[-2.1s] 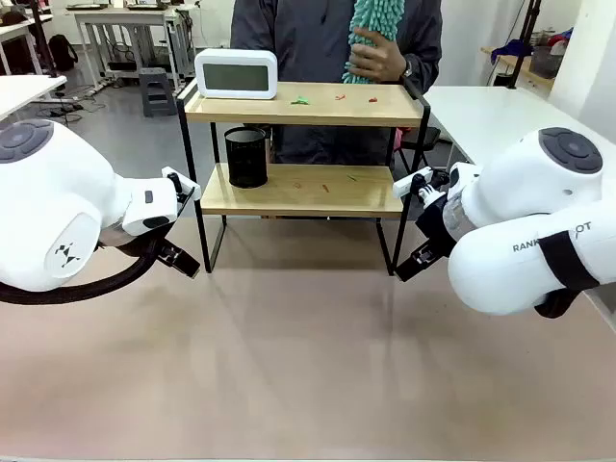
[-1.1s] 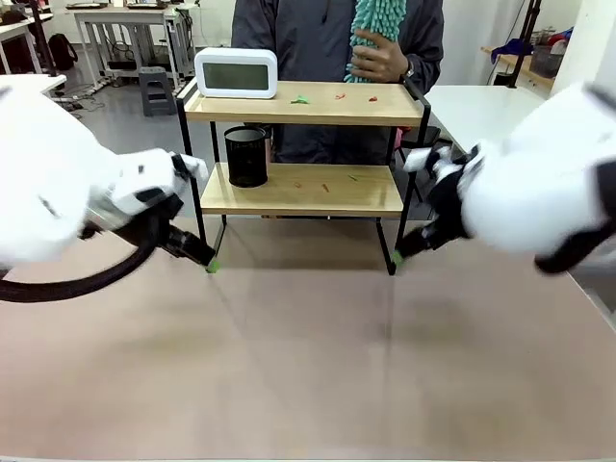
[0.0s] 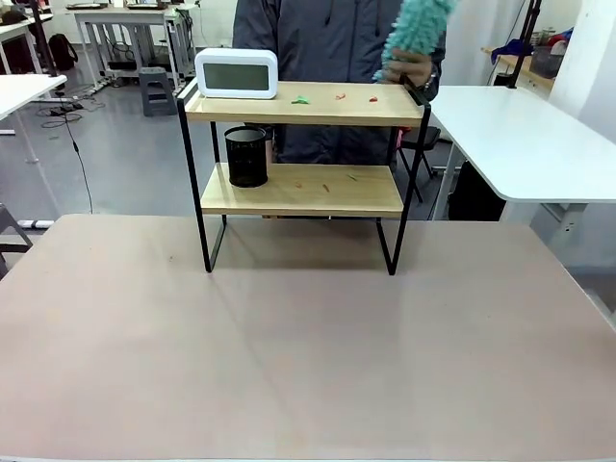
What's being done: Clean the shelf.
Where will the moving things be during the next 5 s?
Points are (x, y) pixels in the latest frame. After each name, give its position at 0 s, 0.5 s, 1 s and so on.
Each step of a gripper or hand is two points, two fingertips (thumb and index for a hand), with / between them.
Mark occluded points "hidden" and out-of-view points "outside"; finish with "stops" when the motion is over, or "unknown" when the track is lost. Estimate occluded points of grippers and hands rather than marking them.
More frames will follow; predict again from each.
teal microfiber duster: (423, 17) (493, 108) (492, 115) (492, 122) (491, 123) (490, 122) (489, 121) (487, 119) (496, 120) (547, 144) (592, 200)
hand on the right: (393, 51)/(387, 64) (443, 106)/(430, 120) (452, 104)/(436, 122) (460, 102)/(442, 125) (455, 101)/(441, 125) (448, 100)/(439, 125) (446, 99)/(438, 125) (445, 108)/(435, 133) (446, 146)/(433, 166) outside outside
robot's right gripper: outside outside outside (611, 174)/outside (534, 148)/(540, 95) (490, 147)/(493, 99) (489, 137)/(492, 105) (488, 127)/(488, 120) (491, 129)/(491, 122) (609, 165)/(607, 158) outside

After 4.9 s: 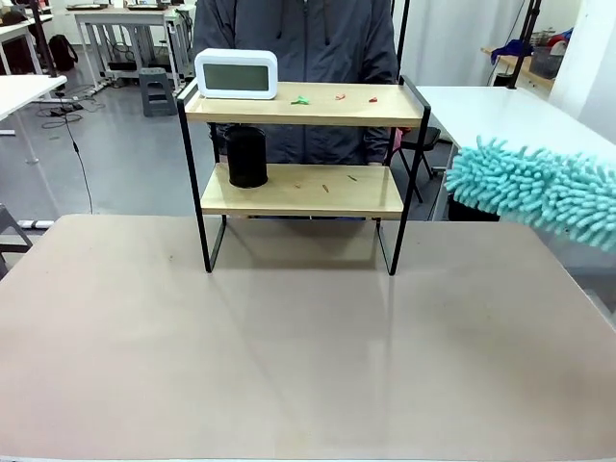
teal microfiber duster: (592, 202) (592, 191) (592, 191) (592, 191) (602, 98) (510, 31) (496, 27) (463, 31) (431, 50) (399, 69) (371, 82)
white digital clock: (236, 74) (236, 74) (236, 74) (250, 21) (282, 6) (283, 9) (281, 9) (290, 9) (308, 8) (326, 6) (341, 4)
green paper scrap: (300, 100) (300, 100) (300, 100) (300, 100) (300, 100) (300, 100) (300, 100) (298, 101) (289, 103) (280, 105) (257, 148)
orange-red paper scrap: (340, 97) (340, 97) (340, 97) (340, 97) (340, 97) (340, 97) (340, 97) (336, 98) (319, 103) (301, 108) (277, 162)
hand on the left: outside (229, 179)/(219, 191) (235, 44)/(179, 27) (229, 9)/(236, 15) (269, 10)/(296, 13) (269, 12)/(297, 15) (267, 13)/(295, 16) (276, 12)/(304, 16) (294, 9)/(322, 13) (313, 5)/(340, 11) (328, 3)/(355, 9)
robot's right gripper: outside outside outside outside outside (547, 49)/(541, 47) (533, 56)/(526, 54) (485, 52)/(478, 50) (469, 91)/(462, 90) (438, 100)/(432, 99) (398, 104)/(393, 101)

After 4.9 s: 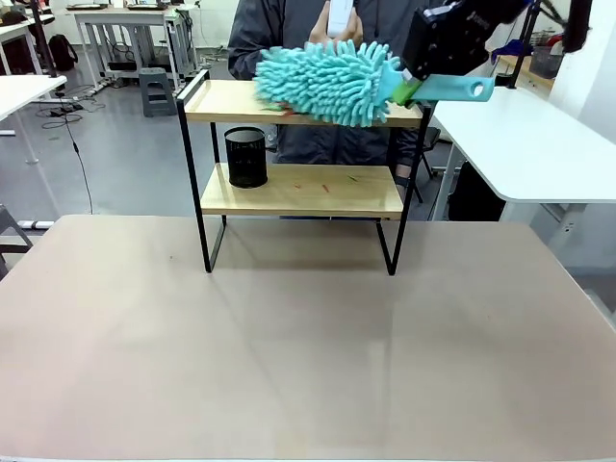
teal microfiber duster: (373, 85) (373, 70) (433, 74) (550, 168) (599, 183) (602, 162) (602, 162) (598, 158) (538, 178) (486, 197) (457, 187)
white digital clock: (341, 5) (344, 3) (343, 2) (326, 2) (275, 38) (230, 74) stops
black mesh pen holder: (246, 157) (246, 157) (246, 157) (246, 157) (246, 157) (246, 157) (270, 135) (298, 62) (297, 15) (291, 22) (301, 22)
green paper scrap: (272, 107) (208, 275) (207, 286) stops
orange-red paper scrap: (287, 113) (248, 309) stops
hand on the left: (327, 3)/(354, 9) (330, 4)/(356, 12) outside (288, 6)/(323, 9) (251, 32)/(256, 33) (239, 95)/(216, 92) (272, 120)/(266, 121) (281, 54)/(296, 62) (277, 3)/(295, 7) (270, 9)/(286, 9) (279, 11)/(297, 10)
robot's right gripper: (399, 104)/(394, 102) (448, 89)/(448, 84) (512, 66)/(514, 58) outside outside outside outside outside outside (524, 230)/(521, 229) (477, 195)/(471, 195)

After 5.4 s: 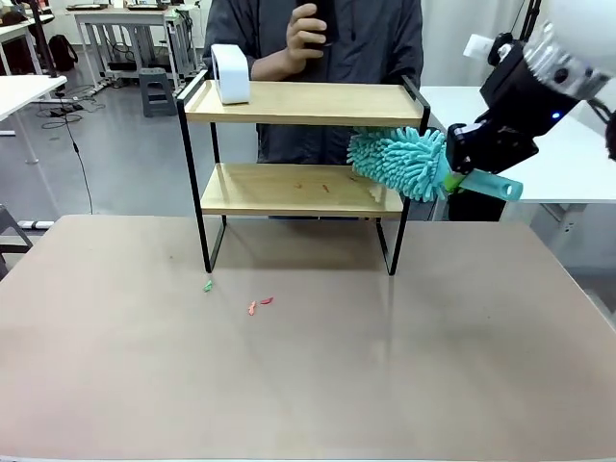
teal microfiber duster: (432, 170) (413, 179) (389, 189) (346, 202) (369, 204) (431, 207) (519, 210) (606, 214) (605, 212) (606, 205) (609, 195)
black mesh pen holder: (318, 20) (337, 14) (344, 16) (346, 20) (346, 21) (346, 20) (345, 19) (344, 18) (314, 79) (283, 122) (251, 153)
small orange paper scrap: (297, 186) (297, 186) (297, 186) hidden (241, 297) stops
thin red paper scrap: (325, 188) (325, 188) (325, 188) hidden (250, 298) stops
thin green paper scrap: (352, 178) (352, 178) hidden hidden (251, 289) stops
hand on the left: (296, 10)/(316, 9) (319, 4)/(340, 3) (325, 6)/(346, 6) (327, 10)/(346, 10) (327, 10)/(347, 11) (327, 10)/(347, 11) (326, 9)/(346, 9) (325, 8)/(346, 8) (302, 58)/(313, 71) (283, 97)/(282, 106) (268, 128)/(252, 123)
robot's right gripper: (451, 189)/(445, 188) (429, 202)/(423, 201) (405, 215)/(399, 214) (371, 225)/(366, 224) (412, 231)/(411, 230) (535, 226)/(539, 222) outside outside outside stops

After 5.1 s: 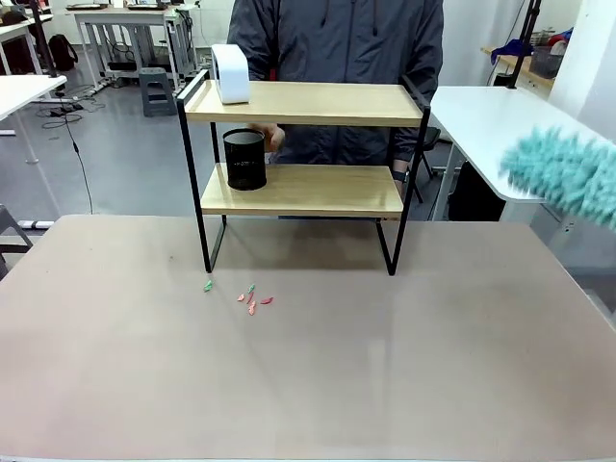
teal microfiber duster: (609, 193) (578, 164) (547, 136) (487, 145) (440, 197) (425, 207) (427, 185) (428, 168) (429, 171) (403, 162) (276, 92)
robot's left gripper: outside (101, 98)/(136, 149) (167, 146)/(191, 190) (220, 147)/(237, 179) (291, 165)/(303, 191) (290, 177)/(310, 206) (286, 187)/(306, 216) (304, 212)/(307, 218) (305, 215)/(309, 221) (299, 221)/(302, 226) (259, 212)/(264, 217)
robot's right gripper: outside outside outside (612, 155)/outside (545, 194)/(553, 189) (546, 174)/(553, 169) (532, 163)/(537, 158) (529, 167)/(534, 161) (528, 169)/(539, 157) (517, 166)/(530, 143) (521, 209)/(518, 166)

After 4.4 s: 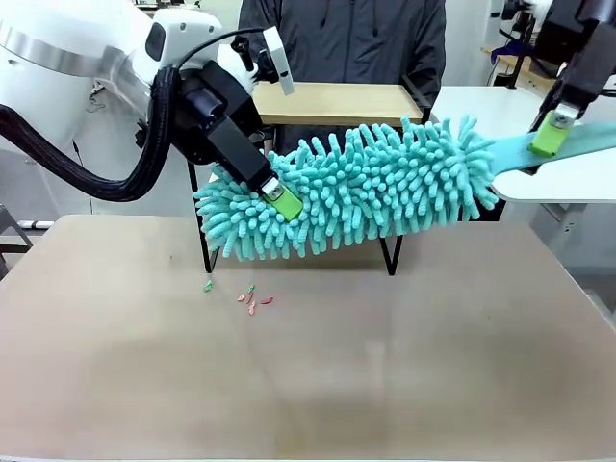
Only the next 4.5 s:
teal microfiber duster: (428, 176) (301, 106) (175, 35) (117, 79) (76, 151) (57, 176) (54, 170) (61, 167) (115, 98) (222, 57)
hand on the left: outside outside outside outside outside outside (108, 140)/(95, 132) (114, 139)/(101, 131) (153, 114)/(145, 114) (233, 110)/(238, 118)
robot's left gripper: (303, 219)/(306, 223) (269, 221)/(274, 225) (152, 79)/(160, 87) (6, 81)/(10, 89) (37, 180)/(37, 191) (32, 178)/(33, 188) (34, 178)/(35, 188) (27, 160)/(30, 204) (46, 159)/(52, 211) (112, 191)/(122, 243)
robot's right gripper: (522, 170)/(546, 137) (521, 187)/(523, 146) (514, 237)/(505, 193) (517, 220)/(512, 175) stops

